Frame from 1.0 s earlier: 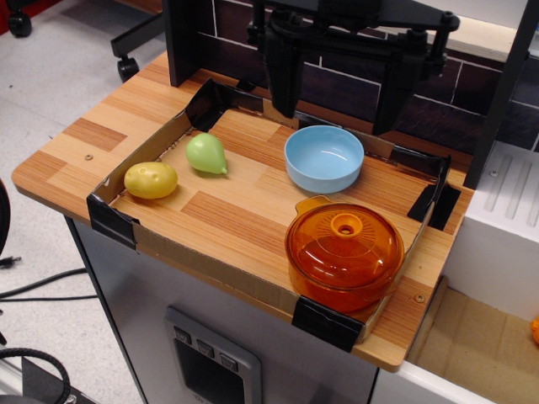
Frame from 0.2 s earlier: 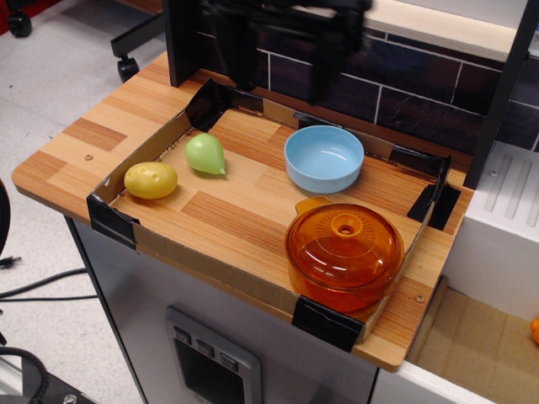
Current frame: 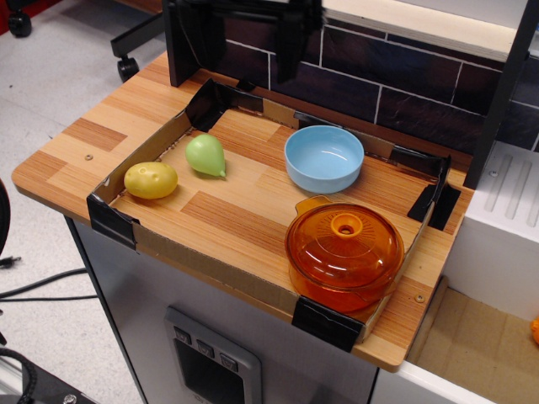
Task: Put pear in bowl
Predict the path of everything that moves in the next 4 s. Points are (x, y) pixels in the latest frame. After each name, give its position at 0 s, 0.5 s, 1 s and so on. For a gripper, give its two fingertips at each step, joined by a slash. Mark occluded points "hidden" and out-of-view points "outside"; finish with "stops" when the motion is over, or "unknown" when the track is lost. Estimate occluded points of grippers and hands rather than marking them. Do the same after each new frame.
green toy pear: (206, 154) (206, 154) (206, 154) (206, 154) (206, 154) (215, 138) (224, 121) (308, 89) (339, 118)
black robot gripper: (211, 67)/(285, 82) (203, 78)/(273, 68) (196, 104)/(260, 93) (175, 131)/(239, 130) (168, 155)/(229, 158) (183, 146)/(239, 149) (198, 137)/(248, 140) (280, 106)/(332, 108) (309, 132)/(361, 140)

